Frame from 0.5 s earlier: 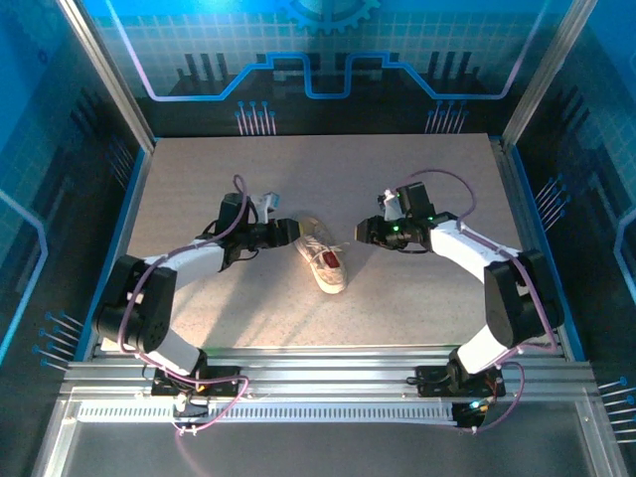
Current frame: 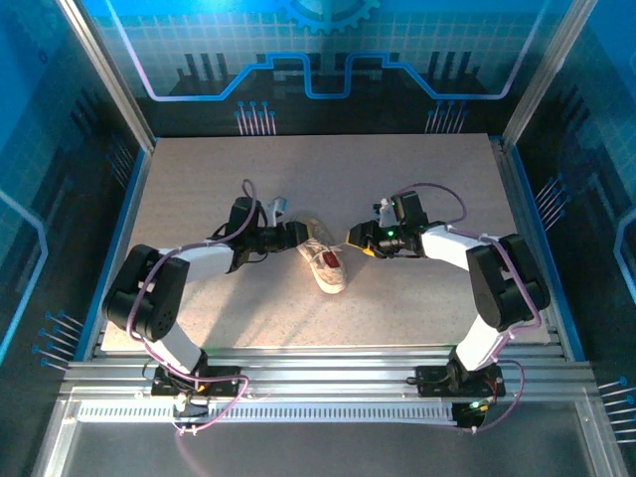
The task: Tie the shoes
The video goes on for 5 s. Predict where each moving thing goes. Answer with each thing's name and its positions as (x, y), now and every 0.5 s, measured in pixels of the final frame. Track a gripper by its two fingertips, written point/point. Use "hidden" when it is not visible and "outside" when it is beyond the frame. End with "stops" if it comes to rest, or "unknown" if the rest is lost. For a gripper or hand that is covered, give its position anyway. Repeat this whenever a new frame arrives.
robot's left gripper: (301, 237)/(310, 233) (310, 243)/(316, 240) (312, 244)/(313, 244) (311, 252)/(311, 252) (305, 256)/(305, 256) (300, 254)/(300, 254) (291, 247)/(300, 248) (315, 231)/(322, 234) (320, 236)/(327, 237) (321, 235)/(328, 236) (320, 236)/(325, 243)
robot's right gripper: (347, 241)/(358, 247) (340, 239)/(348, 245) (341, 239)/(341, 239) (342, 223)/(342, 223) (340, 227)/(340, 227) (342, 230)/(342, 230) (359, 214)/(367, 214) (335, 259)/(343, 257) (333, 257)/(339, 256) (337, 254)/(337, 254) (340, 252)/(340, 252)

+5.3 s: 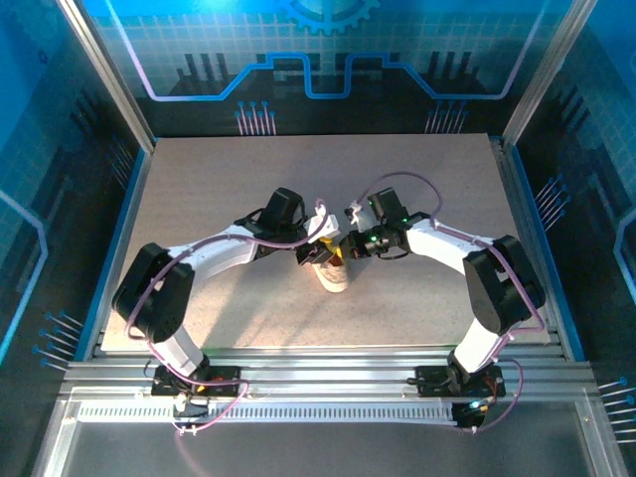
robot's left gripper: (330, 241)/(333, 251) (332, 246)/(332, 246) (330, 245)/(330, 245) (319, 231)/(326, 246) (305, 221)/(317, 226) (310, 238)/(319, 239) (312, 249)/(312, 249) (309, 254)/(309, 254) (305, 259)/(305, 259) (286, 246)/(298, 248) (214, 215)/(249, 219)
robot's right gripper: (339, 252)/(339, 252) (340, 251)/(340, 251) (348, 252)/(348, 252) (354, 249)/(362, 250) (353, 239)/(361, 244) (341, 242)/(348, 248) (341, 236)/(341, 236) (346, 234)/(346, 234) (344, 239)/(344, 239) (338, 210)/(363, 203) (405, 213)/(439, 208)

